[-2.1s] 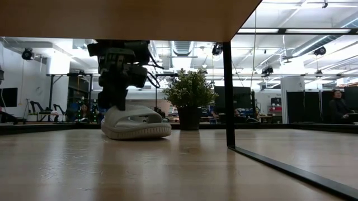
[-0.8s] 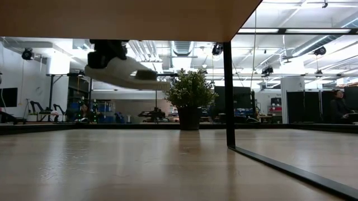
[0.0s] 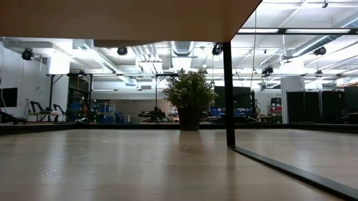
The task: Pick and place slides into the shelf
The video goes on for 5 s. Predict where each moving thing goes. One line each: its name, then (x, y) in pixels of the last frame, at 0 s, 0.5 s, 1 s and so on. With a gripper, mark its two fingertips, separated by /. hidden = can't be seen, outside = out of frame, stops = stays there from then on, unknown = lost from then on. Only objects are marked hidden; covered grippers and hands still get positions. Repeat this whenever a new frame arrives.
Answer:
robot's left gripper: (143, 16)/(143, 16) outside outside outside outside outside outside outside outside outside outside

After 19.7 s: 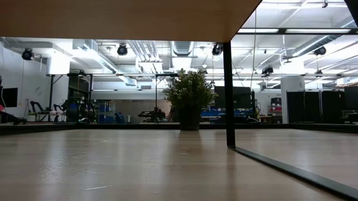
wooden shelf with black metal frame: (143, 35) (143, 35) (143, 35) (143, 35) (148, 34) (154, 33) stops
robot's right gripper: outside outside outside outside outside outside outside outside outside stops

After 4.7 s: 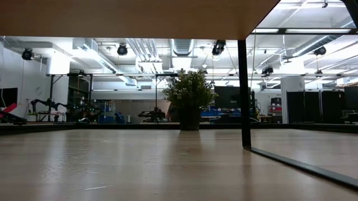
wooden shelf with black metal frame: (154, 33) (155, 32) (157, 32) (159, 32) (162, 31) stops
robot's right gripper: outside/(176, 1) outside/(176, 1) outside/(175, 2) outside/(175, 2) outside/(175, 2) outside/(175, 2) outside/(175, 1) outside/(175, 1) outside outside outside

